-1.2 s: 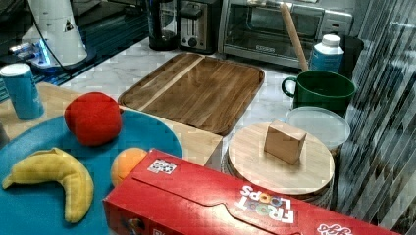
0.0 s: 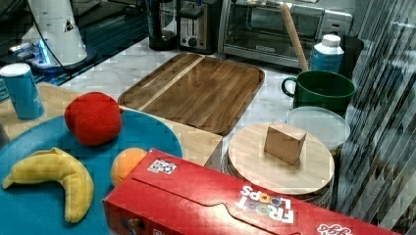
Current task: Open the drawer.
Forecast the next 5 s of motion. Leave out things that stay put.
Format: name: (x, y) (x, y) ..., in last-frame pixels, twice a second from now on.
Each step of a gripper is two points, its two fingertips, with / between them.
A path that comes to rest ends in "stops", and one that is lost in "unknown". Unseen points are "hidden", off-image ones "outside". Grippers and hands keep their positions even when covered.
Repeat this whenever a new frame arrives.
black robot gripper: outside outside (125, 66)/(163, 51) (123, 75)/(159, 61) (143, 79)/(174, 64) (135, 92)/(166, 78) (127, 105)/(158, 92) (128, 113)/(160, 101) (134, 117)/(167, 107) (139, 121)/(175, 113) (151, 118)/(186, 111)

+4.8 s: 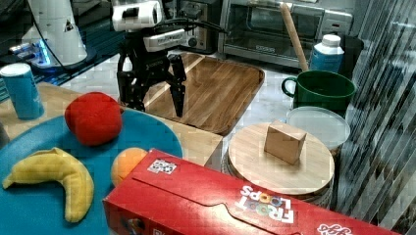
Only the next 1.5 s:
black robot gripper: (143, 123)/(179, 116) (163, 110)/(195, 103) (182, 96)/(211, 90) (198, 86)/(223, 79)

